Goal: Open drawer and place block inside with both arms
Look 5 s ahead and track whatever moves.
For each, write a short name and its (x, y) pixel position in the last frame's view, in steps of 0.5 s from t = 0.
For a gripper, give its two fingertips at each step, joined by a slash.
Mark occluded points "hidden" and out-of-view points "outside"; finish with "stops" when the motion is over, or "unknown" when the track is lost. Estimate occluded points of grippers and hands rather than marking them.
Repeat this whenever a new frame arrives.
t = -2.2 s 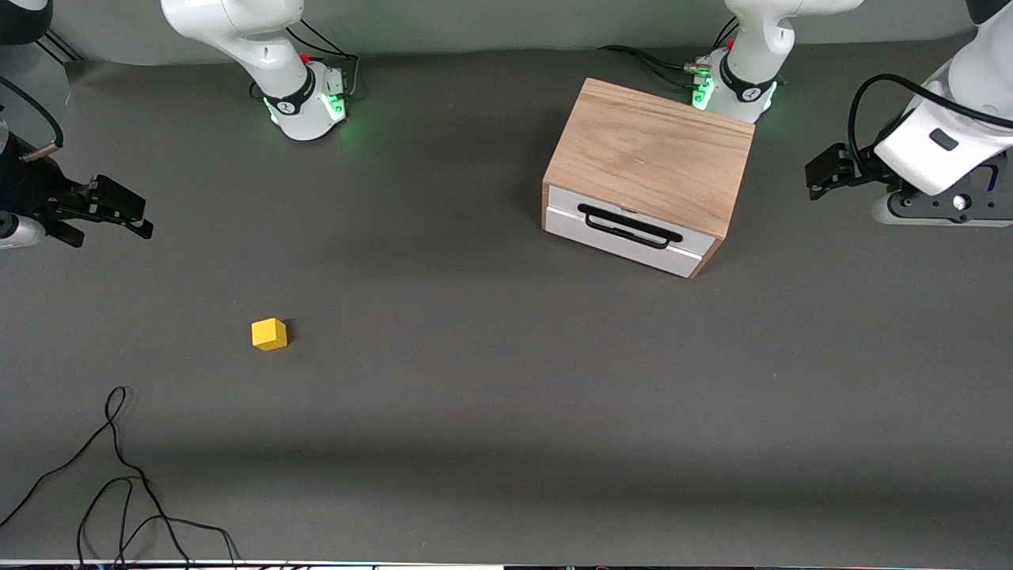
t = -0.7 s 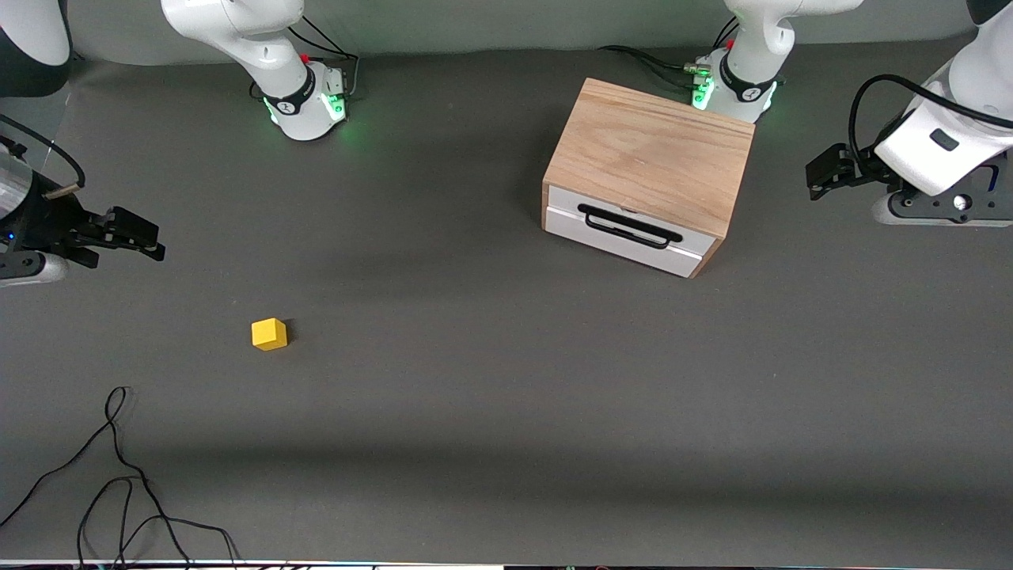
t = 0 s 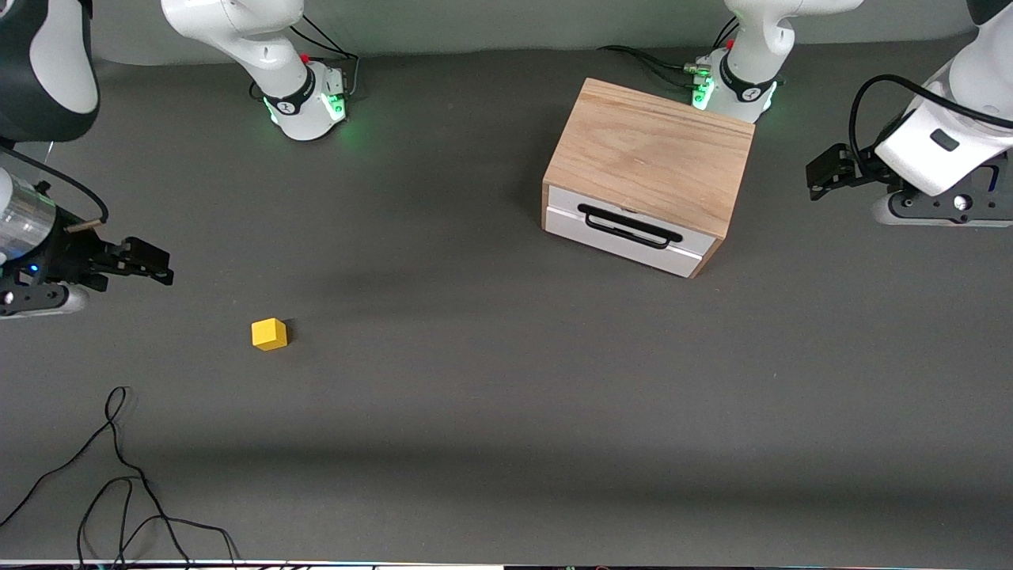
white-fronted wooden drawer: (635, 204) (635, 204) (635, 204) (635, 204) (635, 204) (635, 204) (635, 204) (633, 207) (632, 211) (630, 215) (627, 223)
robot's left gripper: (815, 194)/(887, 195) (793, 222)/(862, 226) (694, 274)/(748, 262) (662, 275)/(698, 238) (641, 279)/(667, 238) (623, 278)/(647, 239) (618, 268)/(642, 231) (621, 263)/(643, 230) (627, 254)/(638, 237) (627, 260)/(632, 253) (625, 271)/(630, 264)
robot's right gripper: (108, 285)/(169, 279) (124, 303)/(183, 298) (130, 314)/(186, 308) (159, 338)/(212, 332) (171, 334)/(221, 326) (174, 337)/(224, 329) (185, 336)/(233, 328) (192, 341)/(240, 334) (214, 343)/(259, 336) (231, 348)/(274, 340) (243, 342)/(284, 334)

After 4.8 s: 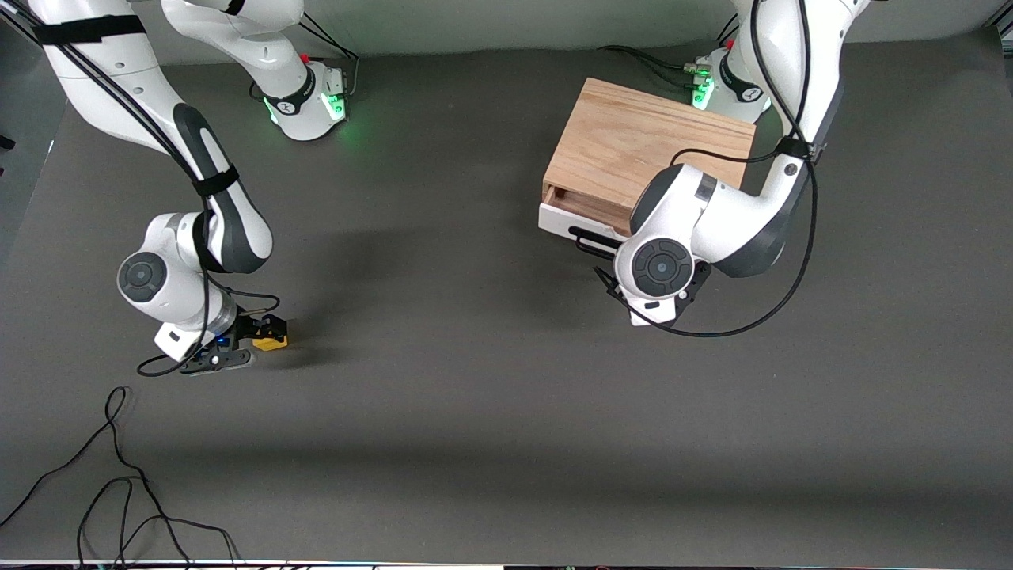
yellow block: (269, 334) (269, 334) (269, 334) (269, 334) (268, 337) (266, 340) (280, 346) (339, 314) (442, 250) (553, 223) (590, 212)
white-fronted wooden drawer: (628, 220) (625, 228) (624, 236) stops
robot's left gripper: (626, 268)/(631, 260) (624, 277)/(629, 270) (622, 288)/(628, 280) (628, 327)/(657, 294) (679, 293)/(732, 265) (785, 229)/(857, 219) (815, 227)/(887, 223) (820, 226)/(891, 223) (819, 218)/(891, 215) (823, 201)/(896, 197) (834, 165)/(909, 159)
robot's right gripper: (238, 345)/(279, 338) (246, 338)/(286, 330) (247, 338)/(287, 330) (249, 341)/(288, 333) (256, 342)/(286, 336) (257, 348)/(280, 344) (271, 353)/(296, 349) (327, 315)/(357, 317) (432, 245)/(463, 251) (544, 221)/(573, 229) (580, 215)/(606, 223)

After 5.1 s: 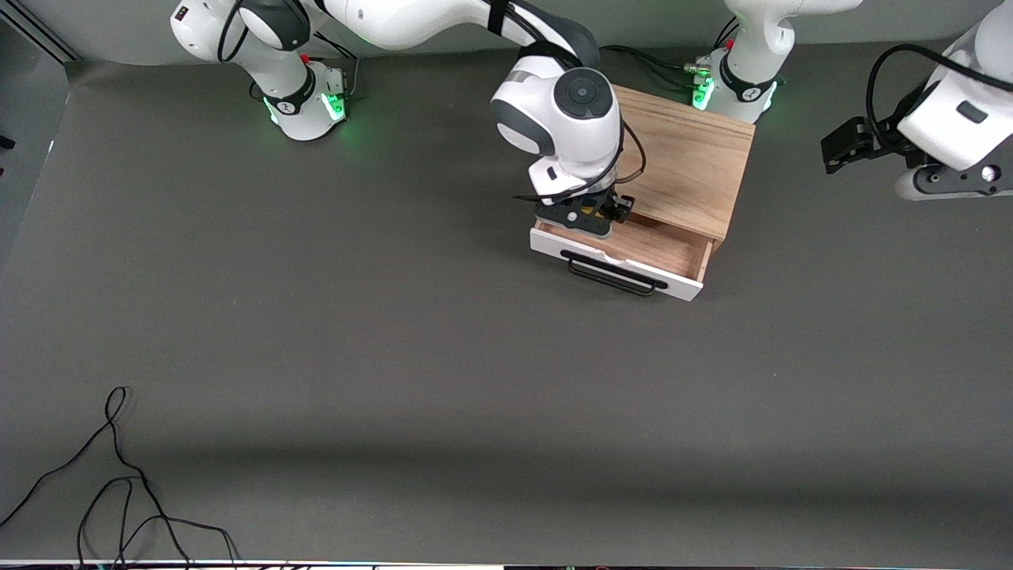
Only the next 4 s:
robot's left gripper: (831, 167)/(905, 162) (824, 164)/(897, 159) (859, 128)/(937, 119) (830, 168)/(907, 163) (814, 204)/(888, 200) (820, 224)/(893, 219) (854, 230)/(923, 221) (840, 229)/(911, 220) (831, 245)/(902, 238)
robot's right gripper: (581, 216)/(607, 224) (578, 224)/(603, 232) (574, 231)/(599, 238) (569, 228)/(610, 241) (572, 223)/(617, 237) (519, 250)/(570, 264) (362, 306)/(418, 319) (201, 325)/(255, 336) (134, 330)/(190, 336)

